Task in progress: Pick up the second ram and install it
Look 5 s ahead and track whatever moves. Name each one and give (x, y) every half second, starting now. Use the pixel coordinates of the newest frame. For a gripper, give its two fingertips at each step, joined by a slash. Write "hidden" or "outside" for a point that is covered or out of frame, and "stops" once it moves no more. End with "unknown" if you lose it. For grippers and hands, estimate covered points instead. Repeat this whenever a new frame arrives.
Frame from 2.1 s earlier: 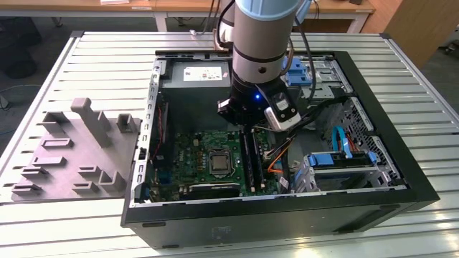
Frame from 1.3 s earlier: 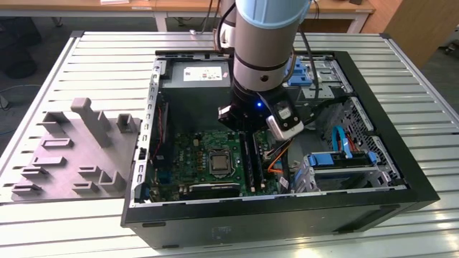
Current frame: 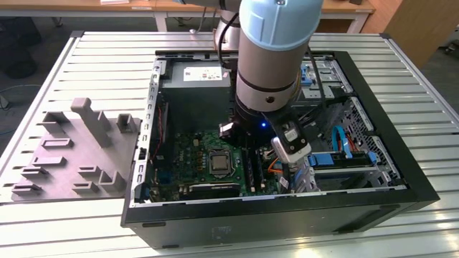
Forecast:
gripper: (259, 158)/(259, 159) (260, 164)/(260, 164) (260, 166)/(260, 166) (260, 169)/(260, 169) (261, 172)/(260, 172) stops

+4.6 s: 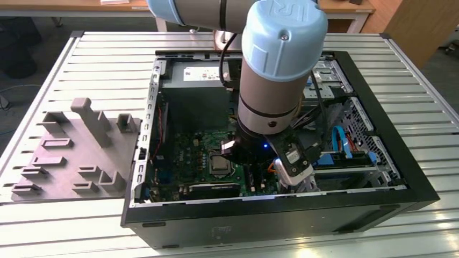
gripper: (260, 174)/(260, 174) (260, 175)/(260, 175) (260, 175)/(260, 175) (260, 175)/(260, 175) (261, 174)/(260, 174) (262, 170)/(261, 170) (262, 170)/(262, 170) (261, 167)/(261, 167) (260, 160)/(260, 160) (259, 154)/(259, 154) (259, 152)/(259, 152)

